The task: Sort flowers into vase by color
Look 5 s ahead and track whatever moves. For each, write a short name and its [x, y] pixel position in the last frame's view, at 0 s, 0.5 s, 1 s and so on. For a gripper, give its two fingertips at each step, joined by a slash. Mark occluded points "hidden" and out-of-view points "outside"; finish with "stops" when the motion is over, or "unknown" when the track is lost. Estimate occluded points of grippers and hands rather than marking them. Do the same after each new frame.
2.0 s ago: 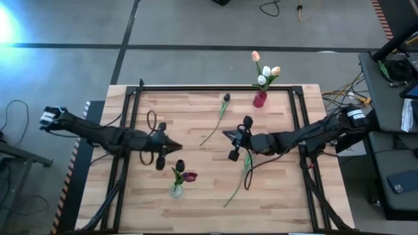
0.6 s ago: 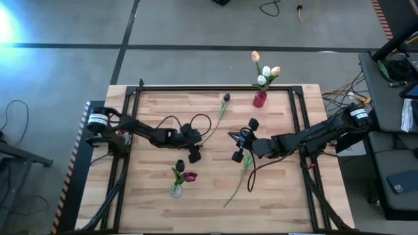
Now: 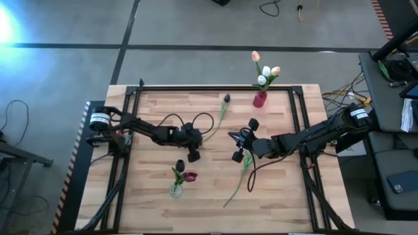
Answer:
black tulip with long stem: [219, 120] [209, 129] [202, 131] [196, 133] [195, 134] [195, 133] [195, 128] [186, 131] [170, 142] [169, 153] [171, 164]
robot's left gripper: [199, 143]/[200, 144] [180, 146]/[180, 146] [170, 148]/[170, 149] [190, 133]/[192, 138] [198, 128]/[200, 133] [200, 129]/[202, 132] [200, 127]/[200, 127] [188, 129]/[188, 129] [174, 140]/[174, 140] [171, 152]/[171, 152] [169, 169]/[169, 169]

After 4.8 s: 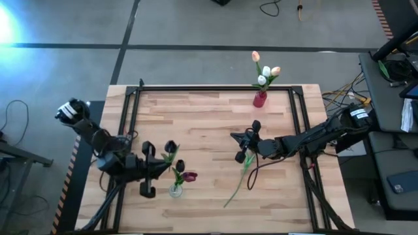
black tulip with long stem: [170, 159] [172, 172] [172, 177] [172, 179] [172, 180] [172, 180] [173, 180] [173, 182] [173, 183] [173, 181] [172, 180]
robot's left gripper: [172, 162]/[172, 162] [173, 177]/[173, 177] [172, 182]/[172, 182] [172, 182]/[172, 182] [173, 185]/[173, 185] [173, 185]/[173, 186] [174, 184]/[174, 186] [175, 185]/[176, 188] [172, 184]/[172, 187] [171, 181]/[172, 185] [165, 178]/[167, 186]

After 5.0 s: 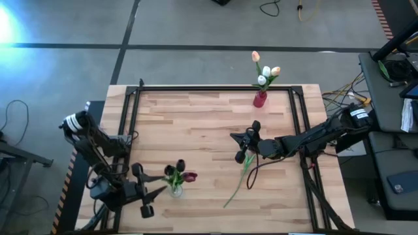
purple tulip with long stem: [244, 174] [244, 174] [244, 174] [244, 174] [244, 174] [244, 174] [242, 171] [239, 162] [232, 153] [208, 148] [188, 152]
robot's left gripper: [165, 178]/[167, 186] [158, 169]/[160, 175] [151, 151]/[151, 151] [152, 149]/[152, 149] [157, 158]/[157, 158] [168, 155]/[168, 155] [169, 150]/[169, 150] [168, 150]/[168, 150] [170, 151]/[170, 151] [174, 153]/[174, 155] [180, 156]/[179, 162]
robot's right gripper: [230, 134]/[230, 134] [230, 135]/[230, 135] [236, 145]/[236, 145] [240, 160]/[241, 157] [247, 165]/[252, 160] [247, 166]/[252, 162] [243, 167]/[248, 164] [239, 169]/[243, 168] [233, 148]/[233, 148] [206, 147]/[206, 147] [188, 151]/[188, 151]

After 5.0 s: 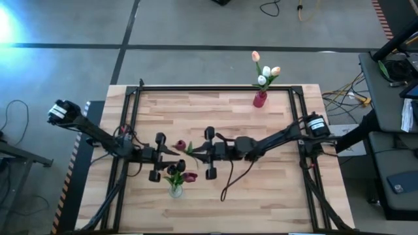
purple tulip with long stem: [188, 152] [182, 158] [176, 164] [176, 161] [190, 143] [191, 147] [187, 156] [184, 164] [181, 171] [176, 174] [171, 175]
purple tulip: [185, 180] [186, 180] [186, 181] [186, 181] [185, 180] [185, 180] [185, 180] [185, 182] [184, 183] [183, 185] [184, 188]
robot's left gripper: [180, 156]/[179, 162] [176, 149]/[175, 155] [173, 146]/[173, 152] [173, 146]/[173, 152] [172, 143]/[172, 150] stops
robot's right gripper: [188, 151]/[188, 151] [182, 161]/[182, 161] [172, 168]/[172, 168] [176, 159]/[176, 159] [199, 130]/[199, 130] [195, 144]/[195, 143] [185, 153]/[185, 153] [185, 164]/[185, 163] [184, 168]/[184, 168] [180, 172]/[180, 172] [171, 174]/[171, 172]

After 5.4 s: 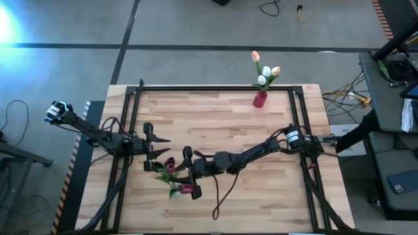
black tulip with long stem: [165, 178] [165, 190] [165, 202] [172, 207] [169, 208] [179, 206] [175, 209] stops
purple tulip with long stem: [171, 178] [174, 175] [177, 173] [178, 172] [173, 169] stops
robot's left gripper: [171, 142]/[171, 148] [171, 142]/[171, 148] [171, 142]/[171, 148] [170, 142]/[171, 148] [170, 142]/[171, 148] [171, 142]/[171, 149] [176, 141]/[176, 141] [178, 132]/[178, 132] [174, 135]/[174, 135] [167, 128]/[167, 128] [164, 124]/[164, 124]
robot's right gripper: [170, 178]/[169, 172] [170, 175]/[170, 167] [175, 174]/[175, 162] [181, 173]/[181, 161] [192, 171]/[191, 158] [200, 167]/[199, 156] [212, 151]/[212, 151] [231, 143]/[231, 143] [249, 138]/[249, 138] [263, 130]/[263, 130] [265, 125]/[265, 125]

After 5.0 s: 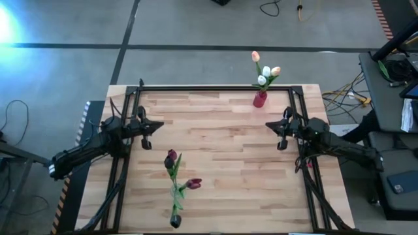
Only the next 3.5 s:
robot's right gripper: [265, 125]/[265, 125] [268, 115]/[268, 115] stops

